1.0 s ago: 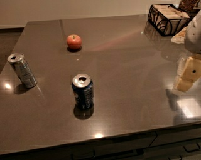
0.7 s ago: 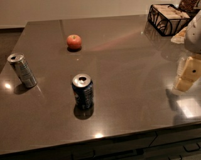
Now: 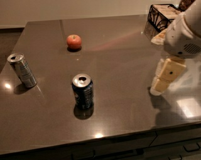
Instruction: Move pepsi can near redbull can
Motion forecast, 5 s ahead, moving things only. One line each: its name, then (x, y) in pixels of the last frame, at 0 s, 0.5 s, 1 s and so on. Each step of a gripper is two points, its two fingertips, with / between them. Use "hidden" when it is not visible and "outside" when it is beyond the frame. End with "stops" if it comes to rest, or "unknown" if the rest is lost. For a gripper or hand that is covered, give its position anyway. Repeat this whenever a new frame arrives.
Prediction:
blue pepsi can: (83, 92) (83, 92) (83, 92) (83, 92) (83, 92) (83, 91) (83, 91) (77, 82) (66, 73) (54, 70) (46, 70)
robot gripper: (154, 93)/(152, 42) (130, 98)/(129, 48) (110, 104)/(109, 55) (99, 106)/(99, 60) (88, 108)/(88, 64) (80, 106)/(80, 70) (78, 97)/(78, 76) (71, 88)/(72, 66) (60, 78)/(62, 56) (47, 74)/(49, 54) (39, 74)/(42, 54)

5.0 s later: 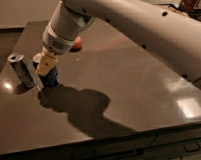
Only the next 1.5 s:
blue pepsi can: (46, 70) (43, 71) (41, 71) (40, 71)
robot gripper: (39, 74)/(42, 54) (35, 75)/(38, 55) (33, 75)/(36, 56) (32, 76)/(35, 57)

